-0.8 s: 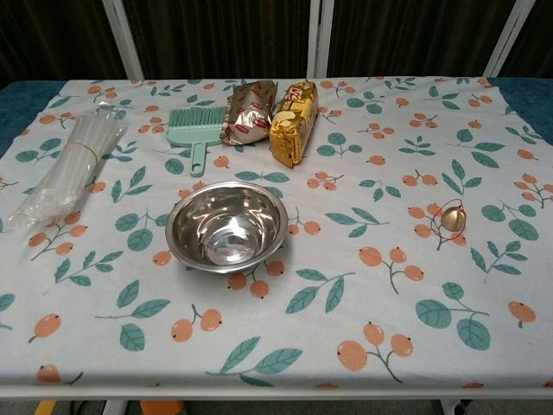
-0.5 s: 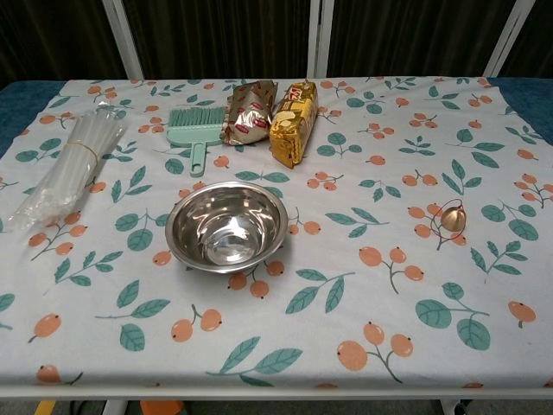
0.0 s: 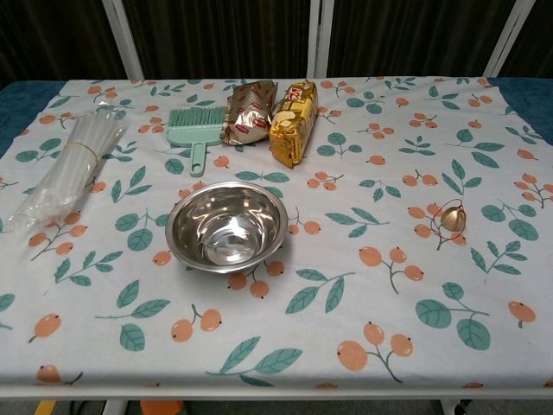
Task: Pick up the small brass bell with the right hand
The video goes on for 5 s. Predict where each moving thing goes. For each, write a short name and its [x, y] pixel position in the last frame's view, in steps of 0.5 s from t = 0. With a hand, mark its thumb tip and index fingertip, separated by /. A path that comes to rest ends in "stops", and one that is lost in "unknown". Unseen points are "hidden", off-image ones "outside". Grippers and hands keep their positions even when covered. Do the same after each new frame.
small brass bell with red string: [453, 219] [453, 219] [453, 219] [452, 219] [451, 217] [451, 217] [452, 216] [453, 208] [470, 173] [481, 176] [467, 196]
right robot hand: outside [484, 220]/[430, 138] [462, 225]/[423, 177] [458, 219]/[435, 191] [458, 213]/[447, 198] [457, 210]/[451, 202] [458, 209]/[455, 204] [461, 201]/[460, 199] [482, 167]/[481, 164] [491, 171]/[488, 167] [477, 189]/[475, 186]

